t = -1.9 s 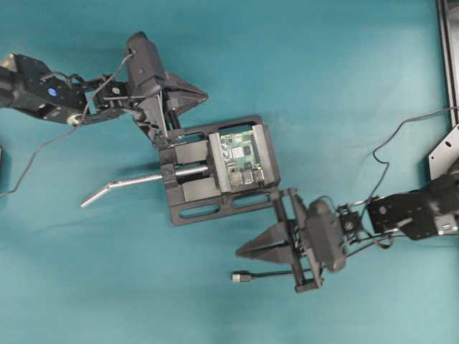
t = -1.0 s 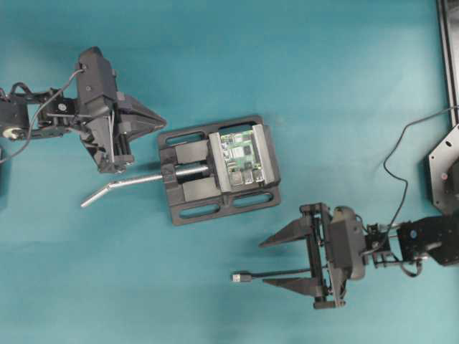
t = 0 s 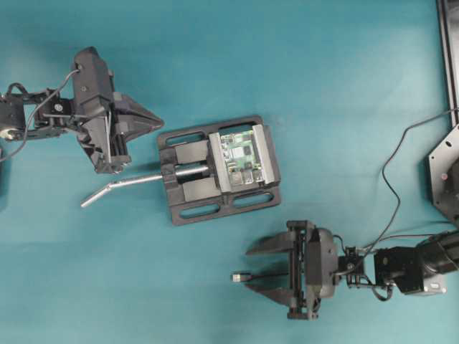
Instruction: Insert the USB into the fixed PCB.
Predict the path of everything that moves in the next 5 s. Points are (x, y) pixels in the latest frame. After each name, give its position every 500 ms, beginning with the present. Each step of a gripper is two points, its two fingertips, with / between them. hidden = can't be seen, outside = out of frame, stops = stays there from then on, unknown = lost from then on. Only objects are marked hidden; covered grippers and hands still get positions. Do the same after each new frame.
black USB cable plug: (242, 277) (242, 277) (242, 278) (242, 279) (243, 265) (241, 250) (239, 231) (240, 215) (242, 208) (260, 201) (263, 199)
left gripper: (164, 123)/(164, 125) (162, 123)/(162, 126) (162, 124)/(162, 127) (162, 125)/(162, 128) (141, 123)/(141, 127) (109, 125)/(109, 128) (65, 125)/(65, 129) (47, 130)/(47, 134) stops
right gripper: (245, 254)/(245, 285) (246, 261)/(246, 291) (245, 268)/(245, 289) (242, 275)/(245, 284) (245, 261)/(246, 270) (245, 247)/(243, 255) (245, 230)/(240, 238) (247, 215)/(240, 222) (248, 210)/(240, 216) (266, 204)/(257, 207) (270, 202)/(260, 205)

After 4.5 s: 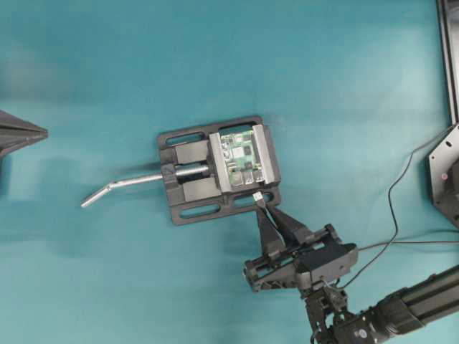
black USB cable plug: (260, 201) (263, 199) (266, 197) (266, 192) (264, 189) (262, 188) (262, 188) (261, 187) stops
right gripper: (266, 204)/(257, 207) (269, 202)/(260, 205) (272, 200)/(263, 202) (272, 195)/(262, 198) (270, 192)/(260, 194) (269, 191)/(259, 193) (268, 190)/(258, 192) (267, 189)/(257, 191) (267, 188)/(257, 189) stops

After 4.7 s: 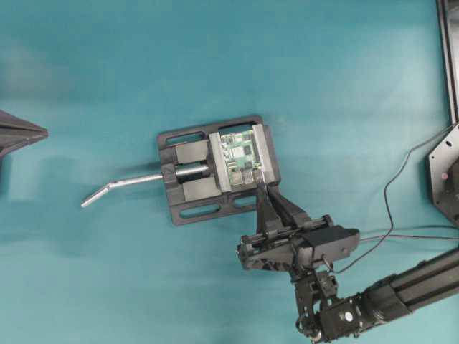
right gripper: (267, 185)/(257, 186) (267, 184)/(256, 186) (267, 184)/(256, 185) (267, 181)/(256, 183) (268, 175)/(255, 177) (269, 179)/(256, 182) (270, 189)/(257, 192) (285, 198)/(270, 206) (313, 179)/(293, 196) (337, 145)/(326, 168) (353, 133)/(350, 163)

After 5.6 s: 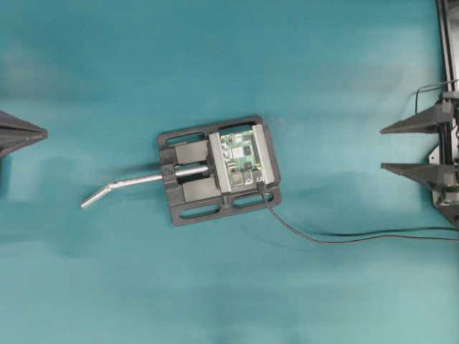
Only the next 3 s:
right gripper: (380, 132)/(380, 166) (379, 138)/(379, 171) (384, 140)/(384, 173) (383, 145)/(385, 177) stops

